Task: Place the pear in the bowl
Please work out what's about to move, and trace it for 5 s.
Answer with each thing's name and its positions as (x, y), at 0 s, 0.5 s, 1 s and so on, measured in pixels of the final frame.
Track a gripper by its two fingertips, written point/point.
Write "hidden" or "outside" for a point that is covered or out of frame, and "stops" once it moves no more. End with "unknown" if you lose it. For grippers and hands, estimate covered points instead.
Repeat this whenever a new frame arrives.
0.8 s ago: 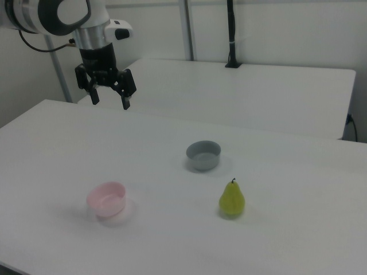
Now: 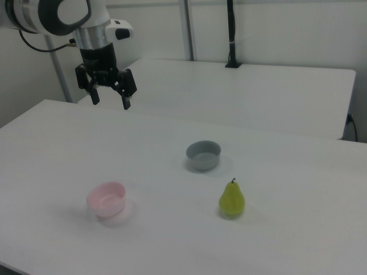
green pear: (232, 200) (232, 200) (232, 200) (232, 200) (232, 200) (230, 198) (226, 189) (221, 181) (191, 166) (149, 148) (108, 131)
gripper: (127, 108)/(99, 104) (139, 109)/(107, 109) (171, 114)/(137, 115) (207, 139)/(176, 136) (235, 179)/(205, 173) (245, 196)/(217, 189) (241, 197)/(225, 193) (236, 187)/(219, 183) (212, 150)/(195, 147) (158, 113)/(142, 111) (111, 121)/(95, 118)

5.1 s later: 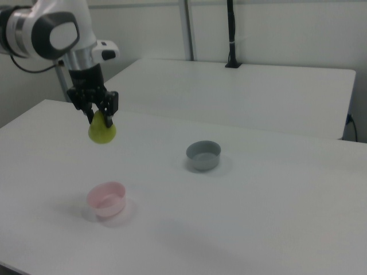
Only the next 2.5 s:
green pear: (102, 128) (100, 164) (101, 182) (103, 191) (105, 195) (105, 195)
gripper: (110, 125)/(95, 122) (107, 162)/(92, 160) (111, 183)/(97, 181) (118, 186)/(98, 183) (118, 173)/(93, 168) (122, 134)/(96, 130)

